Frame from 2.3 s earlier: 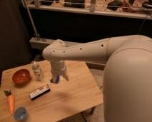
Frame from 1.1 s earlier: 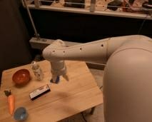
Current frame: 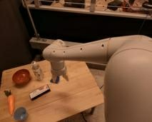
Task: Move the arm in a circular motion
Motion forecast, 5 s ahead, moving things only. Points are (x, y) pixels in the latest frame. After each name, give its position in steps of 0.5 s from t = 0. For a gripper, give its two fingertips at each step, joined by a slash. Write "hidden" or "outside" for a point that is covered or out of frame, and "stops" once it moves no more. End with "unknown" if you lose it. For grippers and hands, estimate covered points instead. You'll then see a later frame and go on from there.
robot's right gripper: (52, 80)/(67, 78) (55, 83)/(70, 81) (68, 81)/(83, 83) (81, 70)/(95, 74) (80, 54)/(93, 56) (62, 49)/(75, 49) (43, 59)/(56, 56) (39, 71)/(51, 64) (42, 83)/(53, 75) (53, 85)/(65, 78) (70, 80)/(84, 77)

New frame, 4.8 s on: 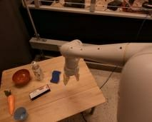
robot's right gripper: (64, 83)/(77, 78) (79, 72)/(93, 71) (82, 57)/(95, 57) (67, 52)/(80, 49) (48, 58)/(59, 52) (39, 74)/(50, 65) (50, 91)/(62, 81) (73, 88)/(87, 81) (90, 73)/(105, 71) (82, 53)/(95, 52) (57, 53)/(69, 48)

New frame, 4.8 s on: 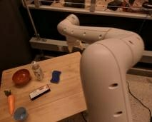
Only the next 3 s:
robot's right gripper: (66, 50)/(79, 47) (45, 60)/(57, 53) (38, 83)/(48, 72) (46, 95)/(58, 83) (70, 94)/(84, 86) (91, 74)/(105, 71) (83, 55)/(96, 53)

